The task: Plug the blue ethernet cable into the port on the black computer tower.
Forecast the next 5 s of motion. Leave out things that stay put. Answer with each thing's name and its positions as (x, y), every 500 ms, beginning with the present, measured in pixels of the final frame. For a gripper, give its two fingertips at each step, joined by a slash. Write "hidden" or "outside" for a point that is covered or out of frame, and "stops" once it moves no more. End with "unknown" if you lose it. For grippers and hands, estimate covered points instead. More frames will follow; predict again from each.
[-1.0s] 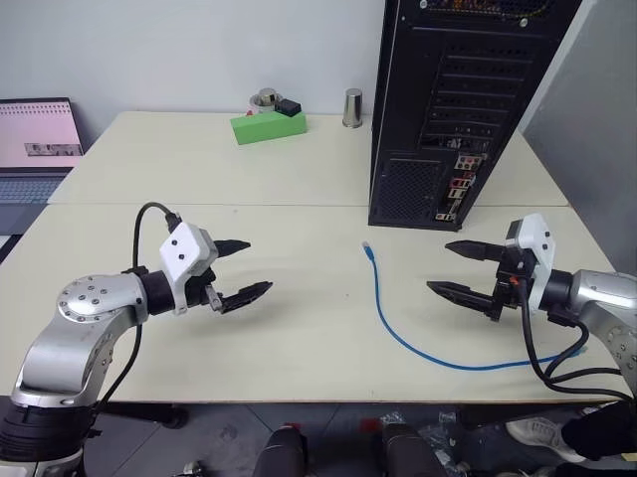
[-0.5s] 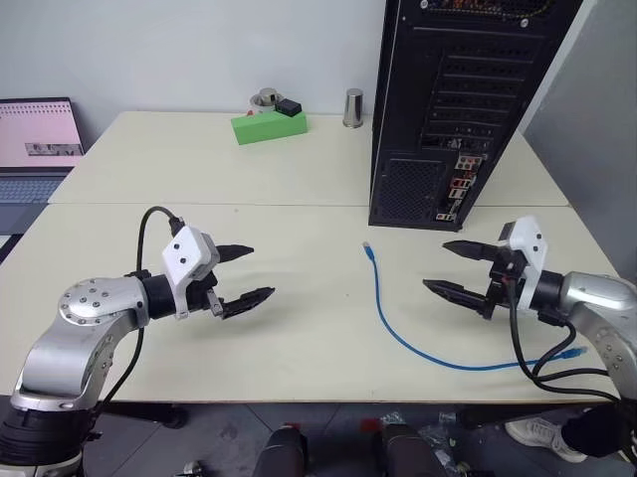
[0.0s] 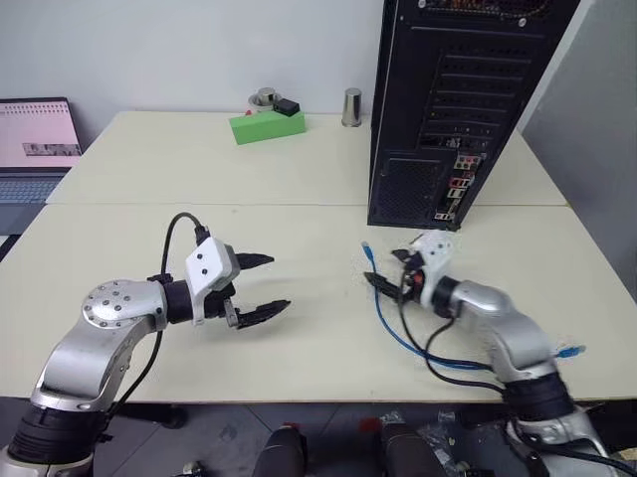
blue ethernet cable: (441, 360) (443, 359) (446, 355) (445, 355) (444, 355) (441, 351) (444, 354) (451, 357) (456, 354) stops
left gripper: (275, 259)/(291, 302) (276, 253)/(293, 295) (274, 246)/(293, 286) (299, 250)/(311, 289) (317, 256)/(324, 292) (319, 274)/(323, 289) (325, 279)/(327, 290) (336, 277)/(334, 287) (337, 268)/(333, 281) (337, 267)/(333, 281) (331, 262)/(332, 282)
right gripper: (391, 251)/(363, 273) (379, 256)/(365, 269) (370, 259)/(367, 264) (353, 269)/(351, 275) (342, 276)/(341, 282) (338, 275)/(337, 282) (350, 265)/(345, 285) (359, 258)/(348, 290) (344, 270)/(334, 290) (340, 273)/(335, 283) (346, 268)/(342, 275)

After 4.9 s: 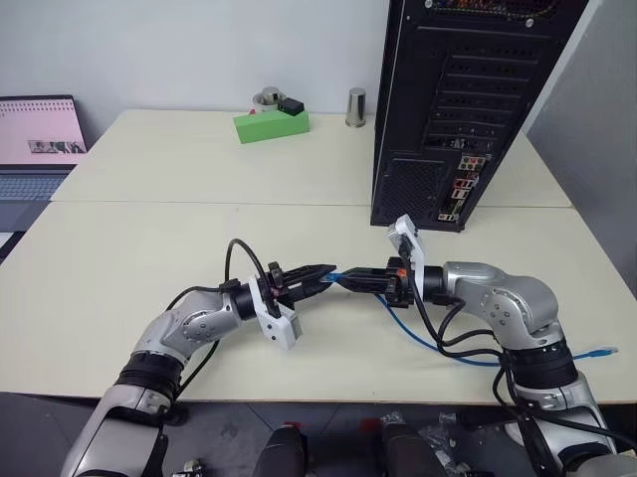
blue ethernet cable: (455, 354) (463, 352) (501, 347) (505, 341) (508, 335) (508, 334) (508, 333) (508, 334) (508, 333) stops
left gripper: (336, 266)/(333, 281) (312, 246)/(325, 283) (359, 229)/(384, 265) (370, 210)/(397, 244) (379, 194)/(407, 227) (378, 192)/(406, 225) (376, 190)/(405, 223) stops
right gripper: (339, 273)/(335, 281) (371, 246)/(367, 251) (450, 200)/(447, 206) (454, 194)/(451, 200) (457, 188)/(454, 194) (456, 188)/(453, 194) (456, 188)/(453, 194) (457, 186)/(454, 192) (458, 185)/(455, 191) stops

